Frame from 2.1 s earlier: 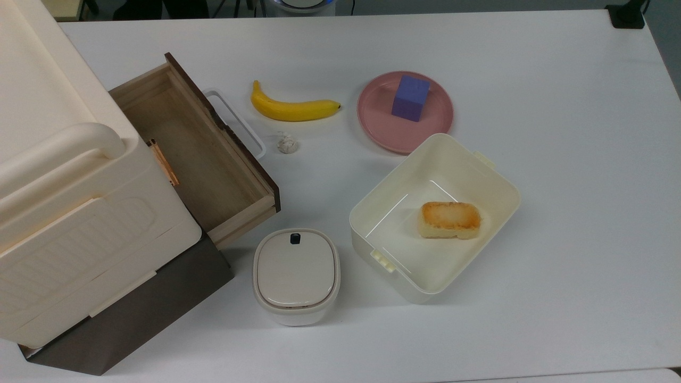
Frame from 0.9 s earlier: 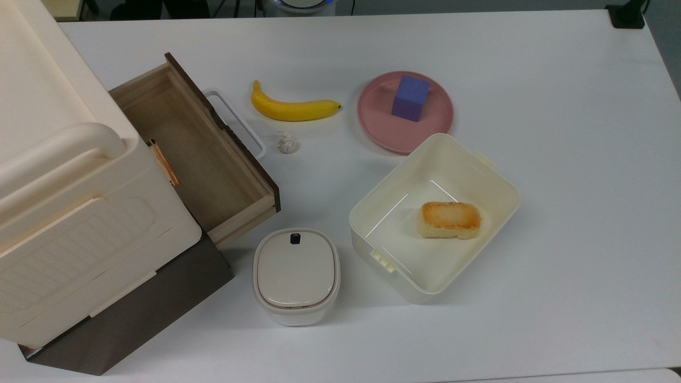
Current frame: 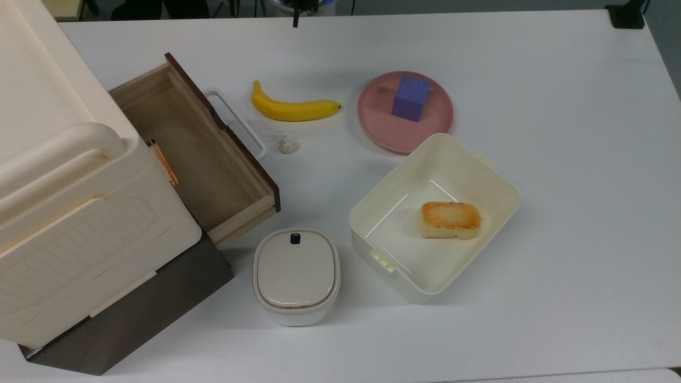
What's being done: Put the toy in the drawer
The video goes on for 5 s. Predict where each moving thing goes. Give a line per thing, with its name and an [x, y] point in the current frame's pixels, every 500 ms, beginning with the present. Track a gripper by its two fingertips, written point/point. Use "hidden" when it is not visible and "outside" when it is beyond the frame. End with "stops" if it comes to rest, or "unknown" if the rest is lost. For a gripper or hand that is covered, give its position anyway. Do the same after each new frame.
yellow banana: [293, 107] [293, 107] [293, 107] [293, 107] [293, 107] [293, 107] [292, 107] [292, 107] [291, 107] [287, 109] [278, 115]
gripper: [237, 13]/[292, 23] [237, 28]/[288, 34] [240, 53]/[283, 56] [240, 80]/[276, 87] [239, 110]/[271, 123] [241, 118]/[272, 135] [221, 120]/[251, 111] [219, 116]/[246, 99] [222, 115]/[248, 97] [219, 118]/[245, 98] [208, 122]/[236, 102]

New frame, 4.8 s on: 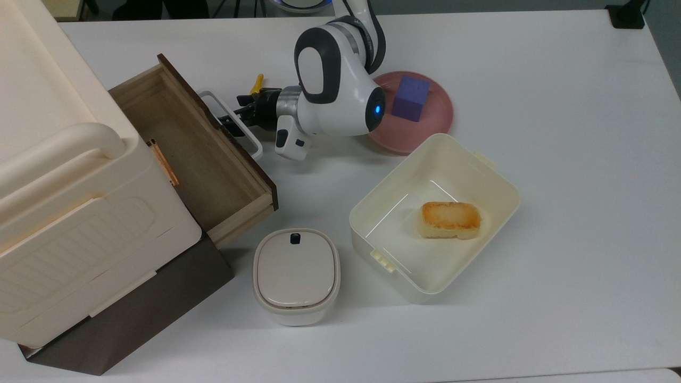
small gray plush toy: hidden hidden hidden hidden hidden hidden [222, 126] [254, 122] [280, 124] [274, 118] [269, 111]
yellow banana: [283, 113] [272, 118] [266, 119] [256, 118] [247, 120] [245, 122] [264, 123] [300, 123] [312, 123] stops
crumpled paper ball: hidden hidden hidden [280, 149] [280, 149] [280, 149] hidden [299, 153] stops
gripper: [213, 121]/[240, 101] [202, 125]/[232, 105] [199, 126]/[229, 106] [187, 124]/[218, 104] [188, 118]/[205, 107] [189, 115]/[200, 108] [209, 116]/[220, 110] [248, 113]/[259, 108] [267, 114]/[280, 112] [258, 107]/[275, 108] [257, 99]/[275, 102]

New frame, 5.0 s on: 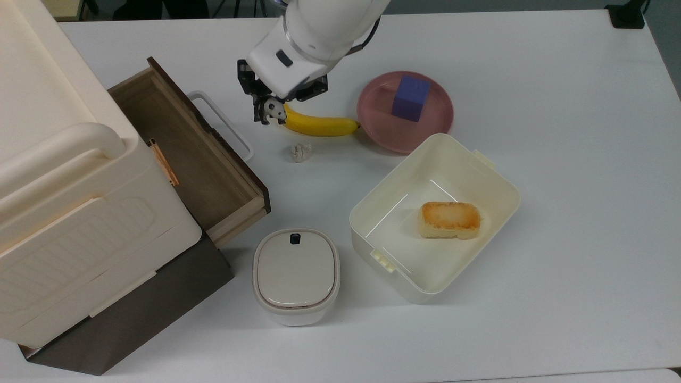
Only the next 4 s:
small gray plush toy: [272, 111] [223, 112] [191, 152] [181, 183] [181, 171] stops
gripper: [256, 99]/[275, 102] [221, 101]/[242, 106] [160, 109]/[181, 116] [140, 101]/[197, 122] [144, 94]/[200, 117] [151, 36]/[209, 60] outside/[237, 19] [191, 0]/[250, 17] [243, 25]/[302, 31]

